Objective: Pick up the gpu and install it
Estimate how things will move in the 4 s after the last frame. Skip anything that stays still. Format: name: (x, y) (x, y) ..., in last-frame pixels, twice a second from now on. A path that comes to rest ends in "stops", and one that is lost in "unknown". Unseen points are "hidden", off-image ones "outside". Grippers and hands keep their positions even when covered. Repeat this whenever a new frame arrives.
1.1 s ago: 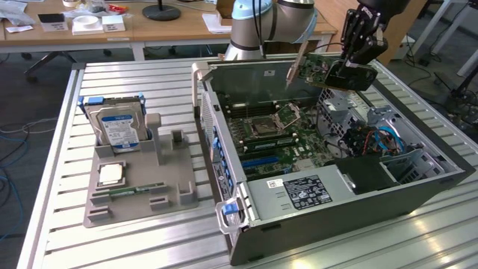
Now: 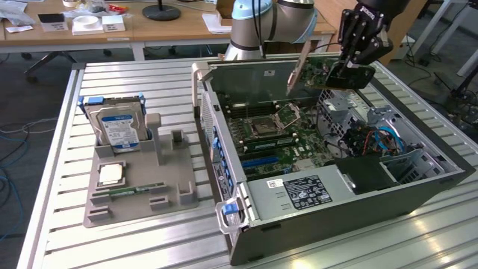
green graphics card: (332, 72) (331, 72) (331, 73) (331, 74) (330, 74) (330, 75) (329, 76) (327, 78) (324, 80)

